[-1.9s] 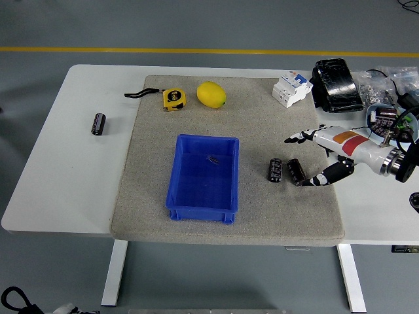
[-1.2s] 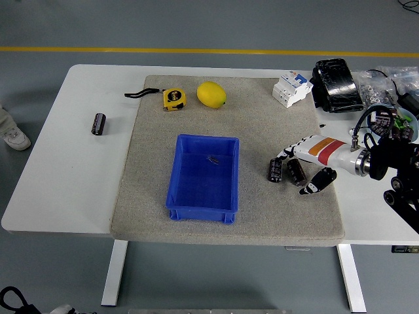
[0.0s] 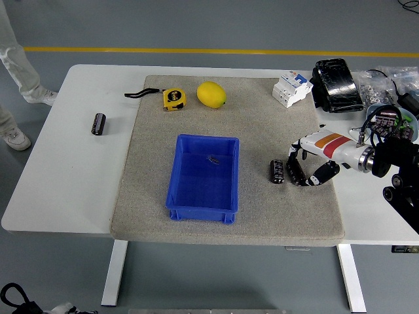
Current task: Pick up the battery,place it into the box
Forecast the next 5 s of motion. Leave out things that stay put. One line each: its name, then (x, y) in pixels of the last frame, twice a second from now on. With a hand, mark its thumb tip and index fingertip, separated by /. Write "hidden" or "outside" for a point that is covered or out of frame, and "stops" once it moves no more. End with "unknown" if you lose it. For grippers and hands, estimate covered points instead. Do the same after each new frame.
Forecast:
black cylindrical battery: (296, 172) (297, 172) (296, 167) (260, 145) (215, 159) (209, 183) stops
right robot hand: (301, 184)/(289, 162) (303, 183)/(291, 161) (302, 178)/(290, 154) (268, 158)/(254, 131) (226, 167)/(206, 136) (233, 168)/(201, 127) (265, 160)/(248, 121) (278, 170)/(262, 136) (275, 182)/(264, 148) (273, 186)/(265, 155) (274, 188)/(271, 164)

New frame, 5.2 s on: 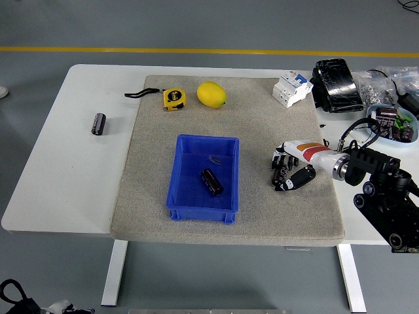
black cylindrical battery: (211, 182) (209, 183) (211, 182) (202, 188) (189, 200) (190, 204) stops
black cylindrical battery: (280, 175) (281, 164) (247, 149) (219, 162) (219, 175) stops
right robot hand: (275, 189)/(273, 167) (274, 178)/(274, 158) (241, 165)/(239, 142) (211, 171)/(197, 139) (222, 168)/(196, 118) (258, 141)/(248, 87) (314, 101)/(321, 56) (375, 79)/(362, 62) (392, 76)/(373, 65) (388, 79)/(368, 68) (387, 81)/(369, 70)

